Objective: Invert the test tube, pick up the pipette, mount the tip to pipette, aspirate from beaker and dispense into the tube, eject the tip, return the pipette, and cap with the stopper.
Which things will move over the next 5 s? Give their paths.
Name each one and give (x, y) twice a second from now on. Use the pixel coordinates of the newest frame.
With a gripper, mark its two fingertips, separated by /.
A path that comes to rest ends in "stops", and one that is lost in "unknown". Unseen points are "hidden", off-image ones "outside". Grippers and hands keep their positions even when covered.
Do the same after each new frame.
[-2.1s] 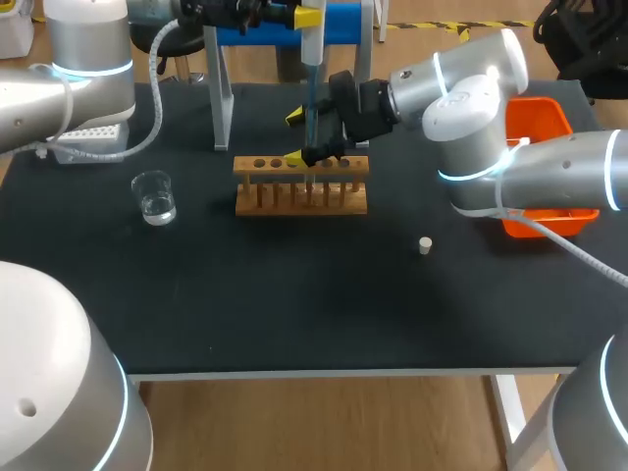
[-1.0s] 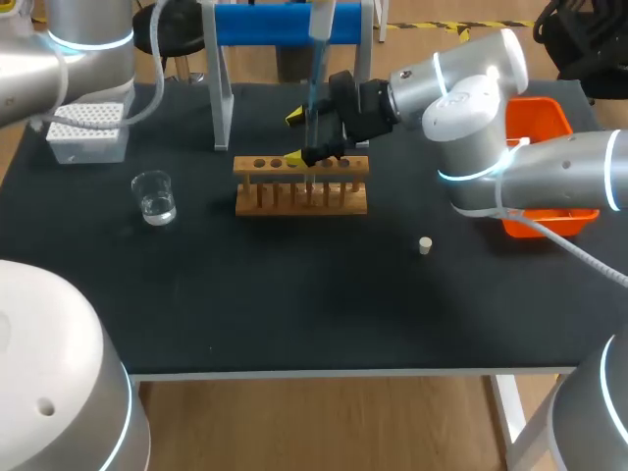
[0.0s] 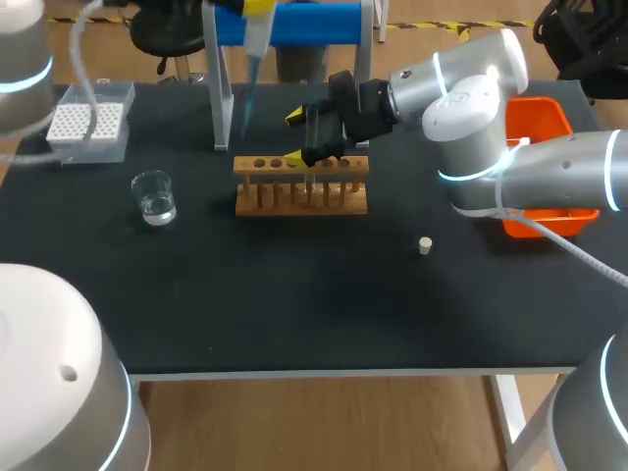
white and blue pipette: (260, 20) (261, 97) (296, 120) (306, 123) stops
clear pipette tip: (246, 122) (257, 183) (294, 200) (304, 203) stops
robot's left gripper: outside/(274, 1) (273, 81)/(273, 93) (310, 96)/(312, 108) (316, 94)/(318, 106) stops
robot's right gripper: (283, 160)/(284, 126) (283, 160)/(284, 126) (283, 160)/(284, 126) (283, 160)/(284, 126) (301, 155)/(304, 122) (336, 151)/(335, 115) (369, 143)/(364, 105) (355, 149)/(346, 110) (323, 149)/(317, 109) (304, 137)/(302, 110) (291, 133)/(290, 112)

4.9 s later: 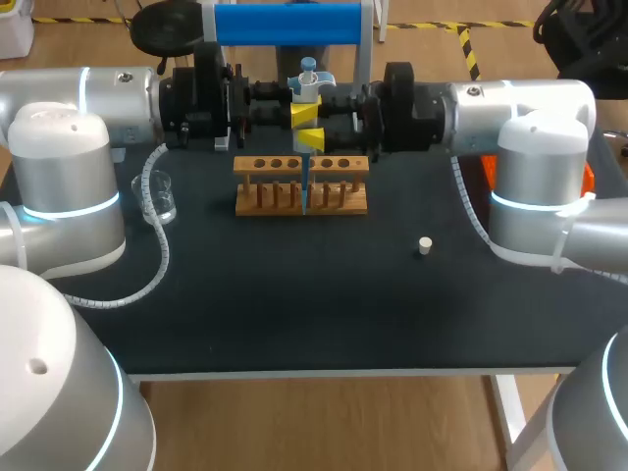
white and blue pipette: (306, 122) (306, 122) (306, 122) (310, 118) (371, 88) (444, 79) (510, 71) (549, 66) (548, 65) (561, 61) (577, 55)
clear pipette tip: (304, 202) (304, 202) (303, 202) (305, 198) (352, 169) (418, 159) (478, 152) (512, 150) (512, 149) (524, 144) (539, 138)
robot's left gripper: (316, 93)/(318, 105) (316, 93)/(318, 105) (316, 93)/(318, 105) (315, 84)/(319, 114) (314, 78)/(320, 121) stops
robot's right gripper: (293, 133)/(292, 112) (286, 131)/(286, 111) (285, 127)/(285, 116) (291, 123)/(290, 111) (350, 94)/(347, 83) (423, 81)/(420, 71) (494, 72)/(491, 62) (532, 70)/(530, 60) (529, 68)/(527, 58) (529, 68)/(527, 58) (548, 58)/(546, 48)

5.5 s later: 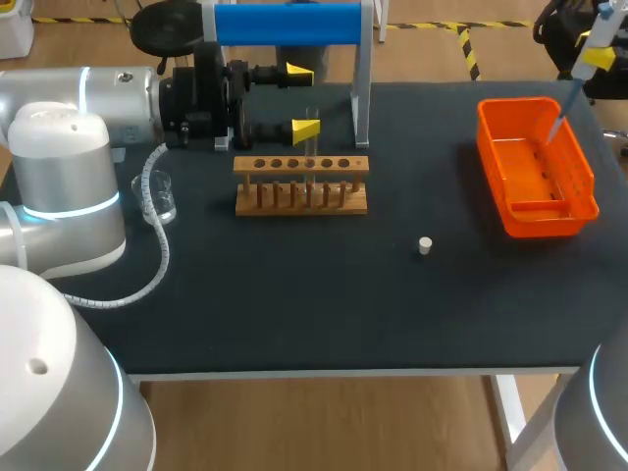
white and blue pipette: (594, 50) (598, 48) (601, 46) (602, 41) stops
robot's left gripper: (314, 78)/(320, 121) (314, 78)/(320, 121) (314, 78)/(320, 121) (314, 78)/(320, 121) (314, 78)/(320, 121) (315, 76)/(321, 120) (371, 36)/(380, 80) outside/(462, 37) outside/(492, 25) (490, 10)/(491, 11) outside
robot's right gripper: (580, 53)/(576, 42) (588, 54)/(583, 44) (588, 50)/(583, 40) (590, 43)/(583, 34) stops

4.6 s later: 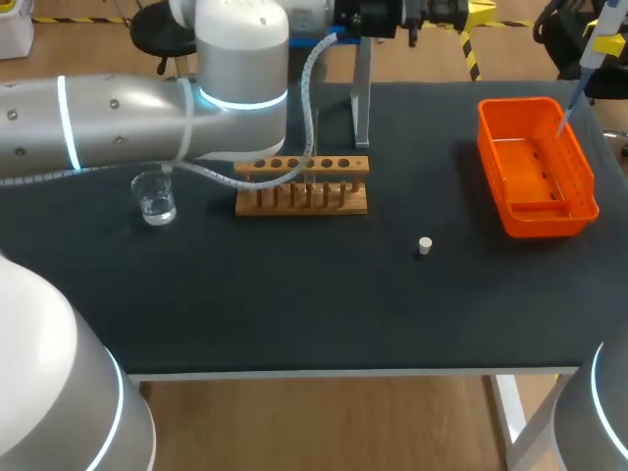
robot's left gripper: (496, 9)/(496, 9) outside outside outside outside outside outside outside outside stops

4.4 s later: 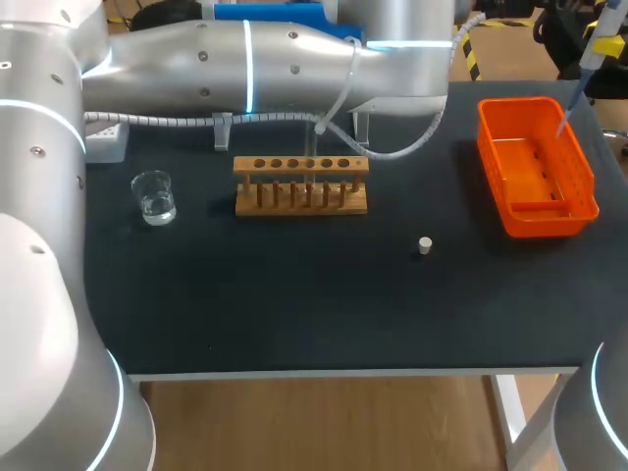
clear pipette tip: (562, 125) (562, 125) (561, 126) (552, 133) (525, 153) hidden hidden hidden hidden hidden hidden
robot's left gripper: outside outside outside outside outside outside outside outside outside outside/(513, 11) (423, 25)/(427, 64)

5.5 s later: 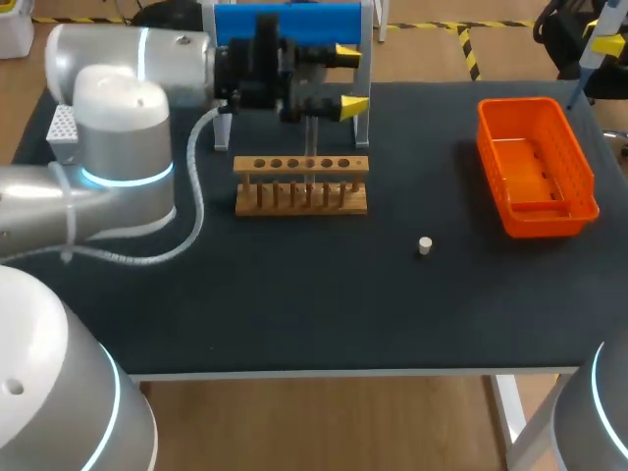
white and blue pipette: (603, 38) (603, 38) (603, 38) (602, 39) (588, 48) (547, 73) (491, 98) (442, 106) (392, 114) (362, 107) (339, 105)
robot's left gripper: (363, 60)/(369, 99) (328, 70)/(337, 108) (322, 69)/(332, 106) stops
robot's right gripper: (590, 42)/(584, 32) (590, 42)/(584, 32) (590, 42)/(584, 32) (590, 42)/(584, 32) (577, 49)/(570, 40) (533, 77)/(527, 68) (473, 103)/(468, 94) (419, 111)/(414, 101) (376, 120)/(372, 110) (346, 114)/(341, 104) (322, 113)/(318, 103)

